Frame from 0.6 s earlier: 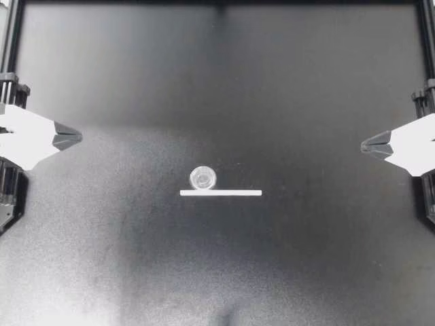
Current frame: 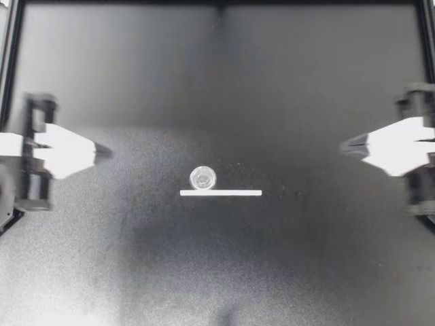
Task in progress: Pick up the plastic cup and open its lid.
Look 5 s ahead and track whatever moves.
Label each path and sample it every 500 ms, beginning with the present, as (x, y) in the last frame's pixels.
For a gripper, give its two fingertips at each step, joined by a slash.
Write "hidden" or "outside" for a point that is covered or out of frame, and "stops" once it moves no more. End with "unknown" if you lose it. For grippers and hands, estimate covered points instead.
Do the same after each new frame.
clear plastic cup with lid: (203, 178) (203, 178) (203, 178) (203, 178) (203, 178) (203, 178) (205, 180) (204, 181) (204, 182) (212, 171) (220, 161)
robot's left gripper: (102, 156)/(102, 156) (142, 172)/(142, 173) (157, 159)/(156, 195) (176, 165)/(176, 199) (187, 167)/(188, 201) (194, 168)/(195, 201) (197, 168)/(198, 200) (200, 170)/(200, 202) (201, 179)/(201, 198) (202, 177)/(202, 195) (217, 160)/(218, 180)
robot's right gripper: (347, 145)/(347, 145) (274, 155)/(274, 155) (226, 163)/(226, 162) (205, 172)/(205, 172) (205, 177)/(205, 177) (208, 181)/(208, 181) (214, 183)/(214, 183) (215, 183)/(215, 183) (214, 182)/(214, 182) (224, 170)/(224, 170) (248, 172)/(248, 167)

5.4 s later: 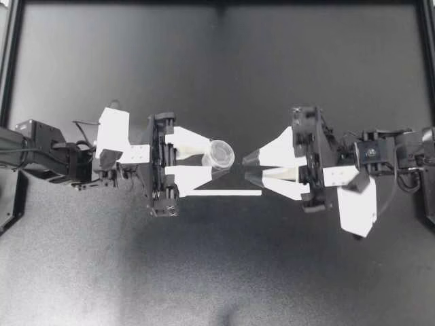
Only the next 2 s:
robot's right gripper: (251, 181)/(245, 155) (245, 166)/(242, 147) (237, 164)/(237, 142) (234, 160)/(235, 137) (264, 142)/(276, 114)

